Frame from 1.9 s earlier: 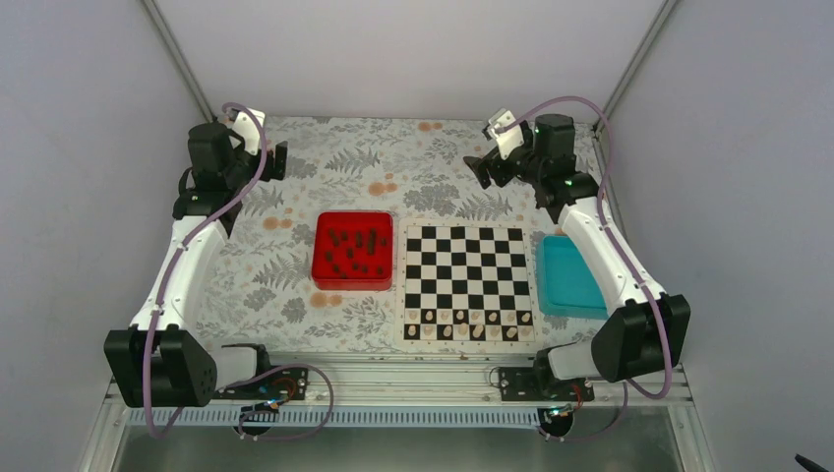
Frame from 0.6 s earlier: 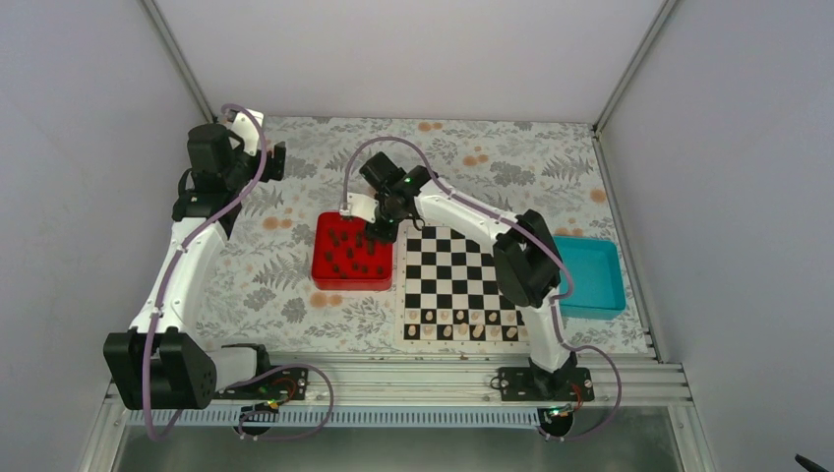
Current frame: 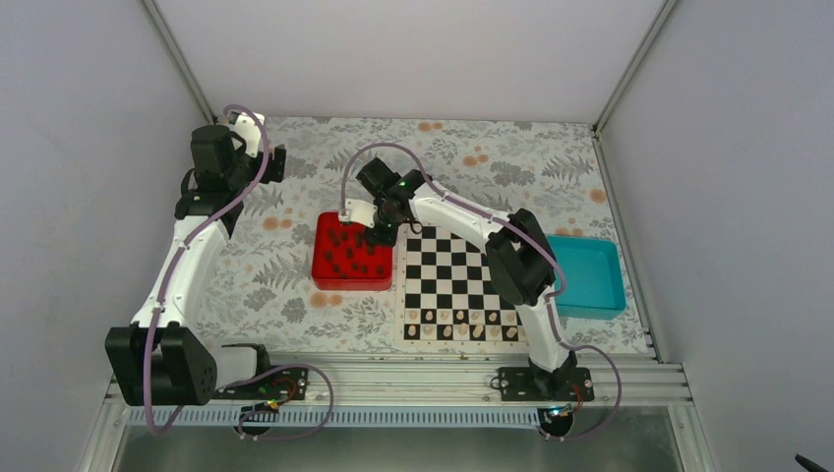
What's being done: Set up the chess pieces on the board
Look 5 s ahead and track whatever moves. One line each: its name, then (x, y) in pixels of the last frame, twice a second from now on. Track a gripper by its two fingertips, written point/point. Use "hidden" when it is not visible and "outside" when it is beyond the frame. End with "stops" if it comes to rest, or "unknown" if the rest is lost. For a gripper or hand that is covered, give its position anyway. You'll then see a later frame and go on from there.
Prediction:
dark chess king: (371, 241) (371, 241) (371, 241) (382, 232) (445, 179) (457, 213) (465, 229) (470, 231) stops
robot's right gripper: (369, 244)/(371, 234) (367, 251)/(369, 239) (369, 248)/(370, 242) (371, 237)/(372, 233) (448, 175)/(451, 172) (458, 216)/(461, 213) (464, 226)/(466, 223) (473, 226)/(476, 223) (473, 228)/(475, 225) (471, 232)/(478, 223) (439, 192)/(449, 176)

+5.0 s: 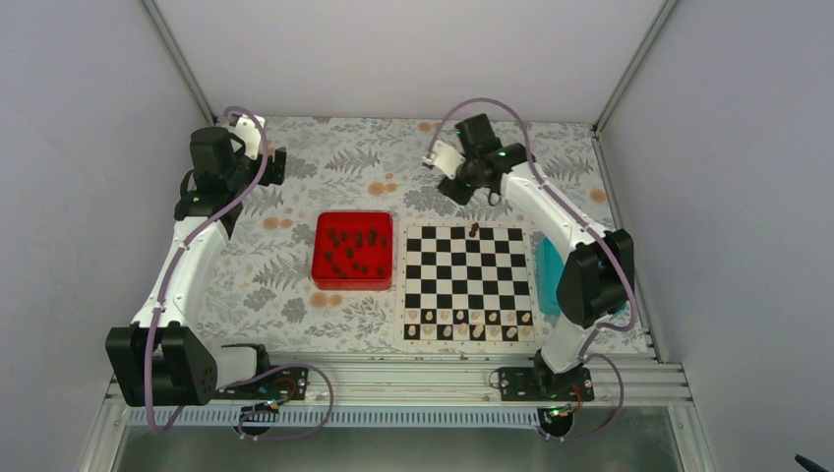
dark chess queen: (358, 239) (358, 239) (358, 239) (358, 239) (358, 239) (377, 209) (432, 217) (454, 228) stops
robot's right gripper: (441, 192)/(451, 176) (372, 221)/(377, 204) (359, 247)/(362, 231) (353, 242)/(356, 228) (356, 241)/(357, 237) (361, 219)/(362, 215) (444, 206)/(445, 204) (449, 221)/(451, 218) (455, 223)/(457, 220) (455, 227)/(456, 224) (454, 230)/(460, 220)

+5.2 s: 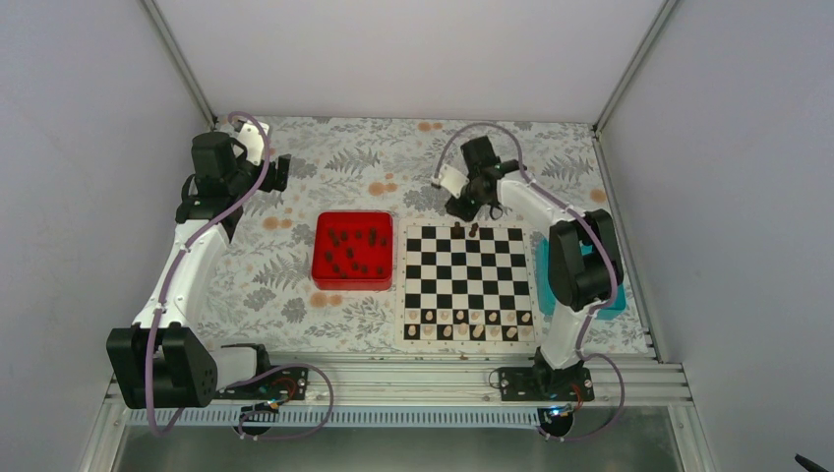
robot's right gripper: (450, 212)/(458, 200) (382, 203)/(387, 187) (369, 237)/(372, 222) (369, 239)/(371, 227) (368, 238)/(370, 228) (367, 240)/(370, 227) (368, 243)/(371, 231) stops

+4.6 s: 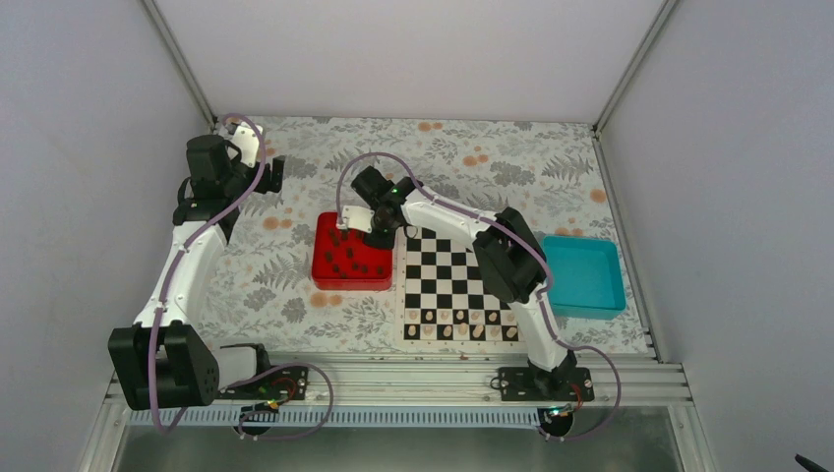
dark chess bishop: hidden hidden hidden hidden (401, 200) (438, 221) (440, 226) stops
robot's right gripper: (371, 246)/(373, 235) (371, 246)/(372, 235) (369, 248)/(371, 237) (368, 244)/(369, 240) (400, 197)/(401, 194) (439, 221)/(440, 217) (441, 226)/(443, 223) (442, 230)/(443, 227) (442, 231)/(444, 226) (428, 211)/(434, 198) (370, 224)/(373, 208)

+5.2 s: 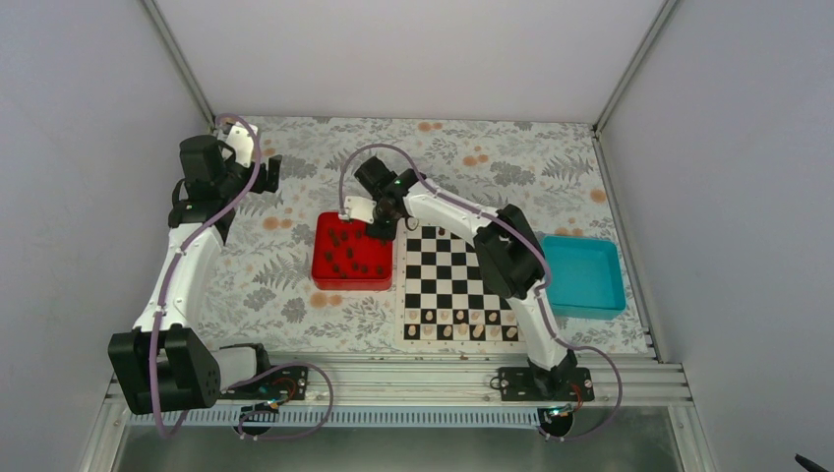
dark chess knight: hidden hidden hidden (408, 197) (424, 224) (427, 231) (429, 231) (429, 231) (429, 231) (429, 231) hidden
robot's right gripper: (372, 237)/(375, 223) (371, 239)/(373, 227) (369, 237)/(370, 234) (396, 195)/(397, 191) (429, 232)/(431, 229) (427, 231)/(429, 228) (428, 232)/(430, 229) (426, 234)/(431, 224) (372, 205)/(377, 190) (351, 245)/(353, 230) (347, 257)/(348, 243)

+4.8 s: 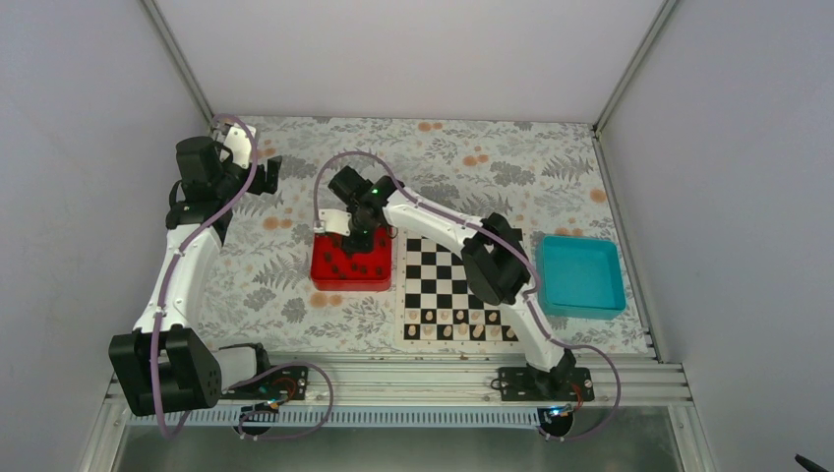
dark chess bishop: (349, 253) (349, 253) (383, 227) (442, 197) (492, 218) (498, 230) (494, 231) (489, 231) stops
robot's right gripper: (347, 253)/(348, 238) (349, 258)/(350, 252) (352, 247)/(353, 243) (446, 194)/(448, 190) (498, 220)/(500, 218) (498, 228)/(500, 226) (494, 232)/(496, 230) (490, 229)/(492, 227) (488, 231)/(490, 229) (487, 234)/(490, 231) (490, 204)/(500, 194)

